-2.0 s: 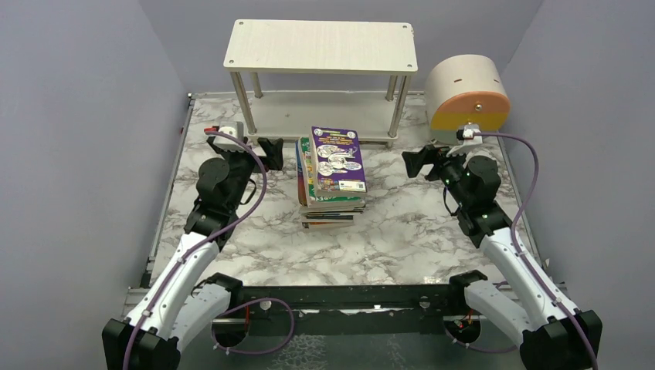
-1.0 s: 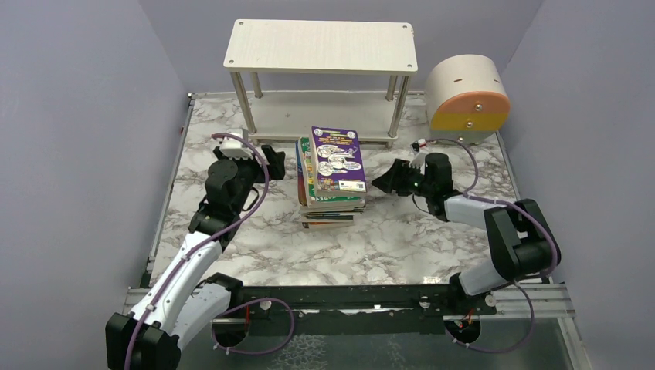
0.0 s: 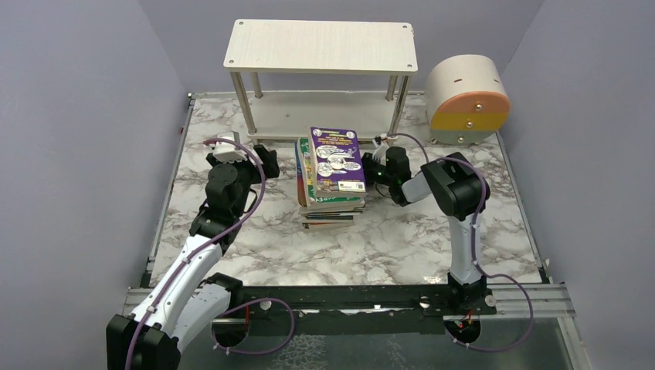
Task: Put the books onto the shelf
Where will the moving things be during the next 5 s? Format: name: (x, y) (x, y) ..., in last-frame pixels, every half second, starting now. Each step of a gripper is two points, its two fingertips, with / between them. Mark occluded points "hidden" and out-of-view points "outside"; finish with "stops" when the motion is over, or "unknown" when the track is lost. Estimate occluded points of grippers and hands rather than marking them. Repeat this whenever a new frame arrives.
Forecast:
purple book: (338, 162) (324, 167) (310, 173) (302, 177) stops
green book: (330, 172) (318, 180) (306, 188) (299, 193) stops
stack of colourful books: (329, 187) (317, 196) (304, 206) (297, 212) stops
white two-tier shelf: (321, 81) (321, 81) (321, 81) (321, 81) (321, 81) (321, 81) (321, 81) (325, 85) (328, 90) (335, 95) (345, 99)
robot's left gripper: (243, 155)/(274, 150) (235, 155)/(267, 149) (221, 151)/(254, 141) (218, 154)/(252, 144) (217, 153)/(251, 143) (220, 152)/(253, 143) (220, 149)/(254, 140) (220, 149)/(255, 140) (221, 147)/(256, 138) (225, 126)/(260, 117) (228, 107)/(262, 99)
robot's right gripper: (340, 176)/(340, 176) (321, 180)/(322, 181) (307, 188)/(307, 188) (313, 188)/(314, 188) (347, 134)/(365, 132) (380, 114)/(407, 115) (390, 95)/(416, 95) (396, 90)/(401, 90) (402, 103)/(409, 103) (404, 120)/(411, 120) (412, 132)/(420, 133)

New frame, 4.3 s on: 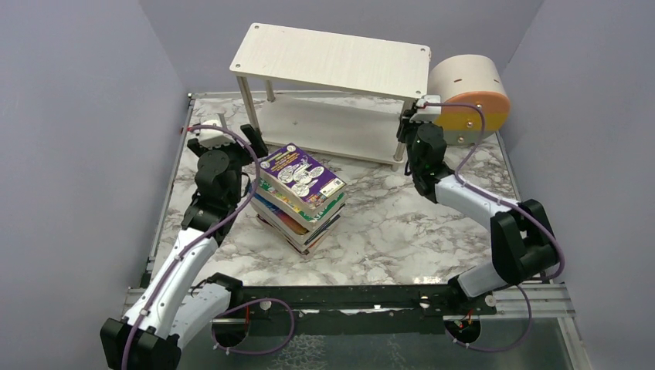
white two-tier shelf: (331, 93) (341, 97) (351, 102) (361, 106) (366, 104) (364, 106) (361, 108) (364, 104) stops
robot's left gripper: (222, 137)/(257, 128) (226, 115)/(261, 106) (230, 96)/(264, 89) (246, 86)/(277, 84) (258, 79)/(288, 79) (256, 90)/(286, 87) (244, 98)/(275, 94) (253, 84)/(283, 82) (261, 78)/(289, 76) (261, 96)/(289, 93) (242, 94)/(272, 88)
robot's right gripper: (403, 115)/(410, 115) (408, 128)/(416, 128) (416, 136)/(424, 137) (426, 144)/(434, 145) (428, 145)/(436, 146) (429, 147)/(437, 148) (428, 140)/(454, 148) (428, 142)/(457, 152) (426, 144)/(456, 153) (412, 158)/(441, 159) (398, 173)/(424, 165)

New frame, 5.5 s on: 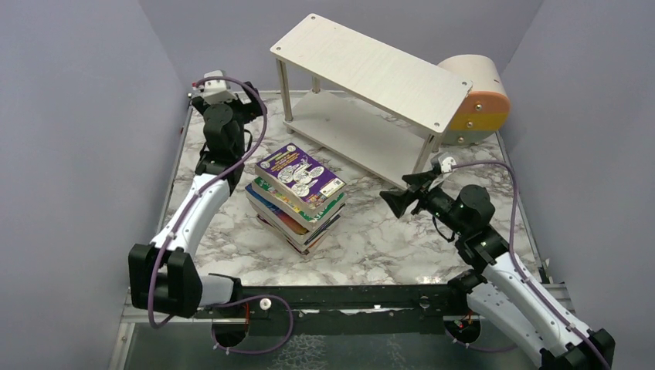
robot's left gripper: (223, 98)/(254, 89) (225, 116)/(257, 108) (221, 141)/(253, 133) (217, 146)/(249, 137) (220, 153)/(251, 143) (216, 162)/(247, 148) (212, 159)/(242, 143) (213, 158)/(240, 142) (230, 174)/(255, 160) (224, 190)/(249, 175) (225, 188)/(251, 174)
robot's right gripper: (381, 192)/(401, 177) (353, 222)/(368, 206) (337, 251)/(349, 235) (326, 252)/(332, 245) (314, 249)/(319, 244) (324, 242)/(330, 238) (330, 241)/(336, 237) stops

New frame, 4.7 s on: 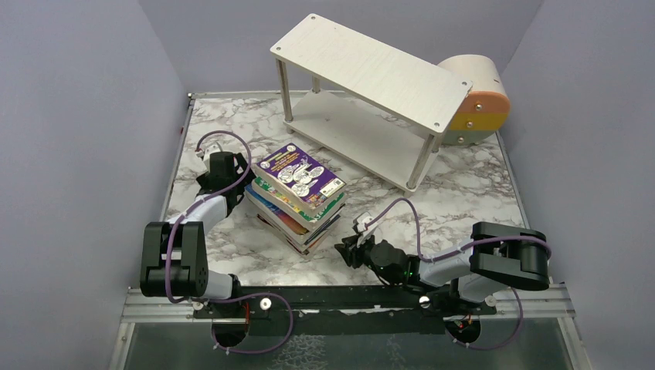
purple book: (300, 176) (300, 176) (301, 176) (305, 177) (313, 181) stops
green book: (299, 193) (299, 193) (299, 193) (303, 194) (310, 195) stops
robot's left gripper: (225, 190)/(250, 176) (227, 189)/(253, 176) (231, 186)/(258, 174) (241, 186)/(269, 178) (247, 187)/(276, 180) (248, 187)/(276, 179) (247, 187)/(276, 179) (245, 189)/(274, 180) stops
robot's right gripper: (335, 244)/(340, 239) (333, 244)/(338, 239) (333, 244)/(338, 239) (329, 242)/(335, 238) (328, 245)/(334, 240) (331, 243)/(337, 239) (360, 237)/(368, 235) (368, 216)/(384, 215) (372, 197)/(389, 194) (362, 194)/(377, 188) (355, 194)/(369, 185)

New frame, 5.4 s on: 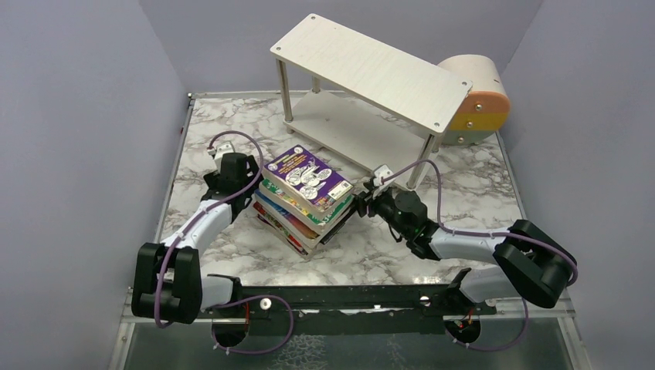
purple book: (308, 179) (305, 181) (305, 181) (305, 181) (305, 181) (305, 181) (305, 174) (306, 165) (315, 167) (330, 173) (332, 174)
robot's left gripper: (231, 191)/(259, 180) (223, 181)/(251, 167) (210, 148)/(239, 132) (239, 138)/(266, 126) (253, 151)/(280, 142) (261, 160)/(286, 153) (264, 160)/(289, 155) (263, 155)/(283, 152) (262, 152)/(282, 148) (261, 152)/(286, 147) (263, 155)/(289, 151)
robot's right gripper: (348, 194)/(361, 184) (348, 193)/(361, 184) (362, 181)/(377, 174) (361, 179)/(378, 169) (355, 193)/(371, 181) (347, 199)/(363, 187) (335, 191)/(351, 179) (328, 185)/(344, 173) (331, 188)/(346, 175) (343, 186)/(359, 173) (352, 208)/(370, 193)

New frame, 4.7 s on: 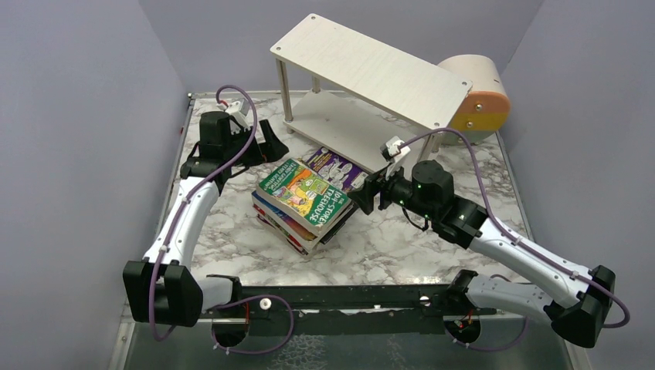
green book: (304, 195) (304, 195) (303, 195) (299, 191) (297, 189) (295, 188) (290, 184) (290, 182) (288, 181) (285, 179) (278, 160)
robot's left gripper: (263, 153)/(288, 149) (263, 156)/(289, 153) (263, 160)/(290, 157) (255, 153)/(278, 147) (257, 159)/(276, 151) (259, 165)/(277, 157) (258, 168)/(276, 159) (250, 177)/(266, 165) (253, 172)/(261, 161) (253, 167)/(258, 161) (252, 158)/(254, 155)
robot's right gripper: (348, 193)/(365, 178) (352, 208)/(370, 193) (346, 208)/(365, 194) (341, 202)/(359, 188) (338, 200)/(356, 185) (334, 200)/(352, 185) (329, 196)/(346, 181) (326, 196)/(343, 180) (324, 195)/(341, 179) (321, 192)/(338, 177) (320, 191)/(337, 176)

